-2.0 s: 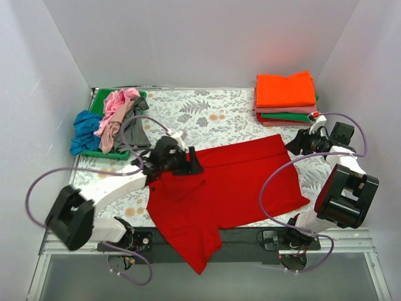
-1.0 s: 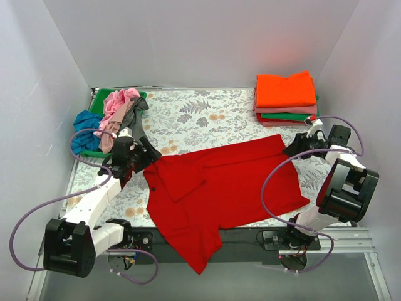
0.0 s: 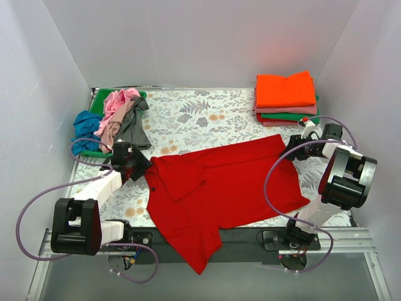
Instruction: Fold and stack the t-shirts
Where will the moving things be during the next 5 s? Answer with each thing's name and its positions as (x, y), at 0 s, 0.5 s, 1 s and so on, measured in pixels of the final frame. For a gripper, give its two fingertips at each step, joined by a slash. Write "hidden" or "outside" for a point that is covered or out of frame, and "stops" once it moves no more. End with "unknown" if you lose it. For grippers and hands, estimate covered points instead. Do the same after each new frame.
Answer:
robot's left gripper: (144, 172)/(152, 164) (145, 172)/(150, 167) (147, 171)/(148, 170) (147, 171)/(148, 170) (151, 164)/(152, 163) (155, 152)/(159, 149) (162, 153)/(166, 149) (165, 151)/(169, 148) (164, 152)/(164, 151) (161, 155)/(162, 155) (161, 149)/(161, 148)
robot's right gripper: (280, 155)/(287, 154) (280, 154)/(288, 152) (282, 147)/(290, 146) (281, 148)/(281, 148) (290, 150)/(290, 150) (293, 150)/(293, 150) stops

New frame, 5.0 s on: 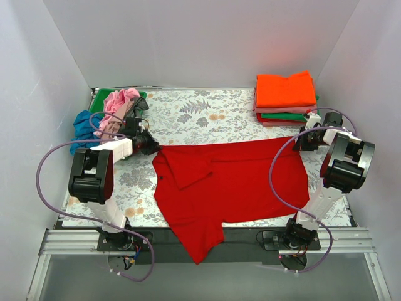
robot's left gripper: (160, 149)/(161, 148) (158, 149)/(161, 146) (144, 124)/(158, 118) (179, 173)/(190, 173) (181, 226)/(197, 232) (181, 233)/(195, 241) (188, 254)/(199, 266) (194, 254)/(202, 263) (196, 252)/(201, 257) (196, 253)/(197, 254) (198, 243)/(199, 244)
robot's right gripper: (295, 149)/(295, 149) (294, 147)/(296, 147) (296, 141)/(308, 140) (280, 157)/(290, 147) (265, 178)/(272, 165) (264, 178)/(272, 167) (265, 177)/(272, 166) (265, 178)/(272, 167) (265, 178)/(272, 167) (268, 179)/(276, 168) (303, 186)/(315, 177)

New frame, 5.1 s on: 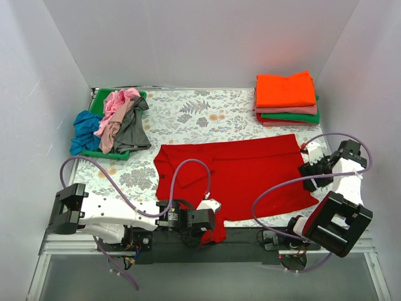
red t-shirt: (227, 183) (227, 183) (227, 183) (227, 183) (227, 183) (228, 183) (228, 182) (230, 180) (232, 180) stops
robot's left gripper: (198, 243)/(199, 244) (195, 239)/(196, 240) (194, 239)/(195, 239) (194, 239)/(195, 239) (194, 239)/(195, 240) (194, 239)/(195, 240) (194, 232)/(195, 233) (187, 219)/(188, 220) (186, 212)/(187, 212) (185, 208)/(187, 209) (187, 194)/(188, 194)
robot's right gripper: (304, 188)/(318, 180) (314, 204)/(324, 199) (311, 201)/(319, 198) (314, 195)/(322, 192) (310, 202)/(316, 199) (315, 200)/(316, 200) (317, 198)/(317, 198) (318, 191)/(318, 191) (325, 196)/(325, 196) (322, 200)/(322, 200) (320, 190)/(320, 190)

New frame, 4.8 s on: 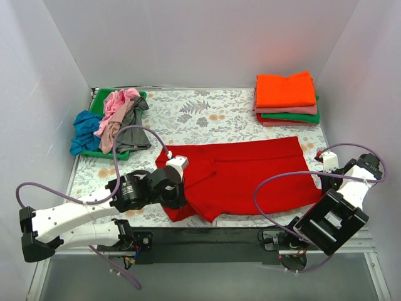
red t-shirt: (232, 179) (233, 174) (233, 170) stops
robot's left gripper: (185, 202)/(187, 202) (186, 185)/(187, 185) (183, 165)/(184, 166) (182, 159)/(184, 160) (184, 156)/(185, 156) (187, 153)/(188, 153) (189, 149)/(190, 150) (188, 150)/(189, 150) (188, 151)/(189, 151) (189, 150)/(190, 150) (179, 145)/(190, 145)
robot's right gripper: (323, 195)/(323, 195) (318, 181)/(318, 181) (314, 174)/(314, 174) (314, 171)/(314, 171) (314, 168)/(314, 168) (313, 169)/(313, 169) (313, 169)/(313, 169) (311, 168)/(311, 168) (306, 159)/(313, 159) (301, 155)/(309, 155) (283, 154)/(290, 151)

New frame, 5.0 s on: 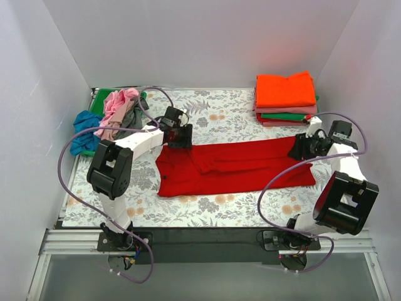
red t-shirt: (232, 167) (232, 167) (232, 167) (232, 167) (232, 167) (232, 167) (230, 167) (227, 168) stops
robot's left gripper: (181, 147)/(191, 148) (154, 136)/(171, 137) (151, 160)/(166, 160) (152, 165)/(165, 161) (160, 197)/(169, 185) (161, 197)/(165, 192) (157, 189)/(158, 188) (154, 190)/(154, 189) (150, 187)/(151, 186) (150, 185)/(151, 184) (151, 184)/(151, 183)
robot's right gripper: (287, 154)/(295, 152) (235, 175)/(236, 165) (206, 174)/(205, 164) (204, 174)/(204, 165) (247, 156)/(251, 147) (256, 162)/(261, 153) (290, 167)/(299, 162) (303, 185)/(312, 183) (297, 185)/(304, 184) (297, 181)/(303, 180) (294, 169)/(298, 169)

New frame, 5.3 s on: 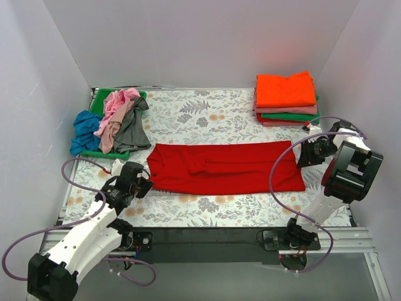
robot's left gripper: (151, 184)/(152, 183) (151, 184)/(152, 183) (149, 186)/(150, 185) (147, 190)/(151, 183) (140, 181)/(152, 168) (140, 167)/(156, 160) stops
robot's right gripper: (297, 167)/(300, 166) (295, 167)/(295, 167) (301, 163)/(301, 163) (289, 153)/(291, 152) (216, 142)/(217, 135) (198, 132)/(199, 125) (191, 138)/(194, 131) (189, 139)/(192, 132) (182, 147)/(186, 139) (184, 150)/(185, 149) (199, 130)/(199, 130)

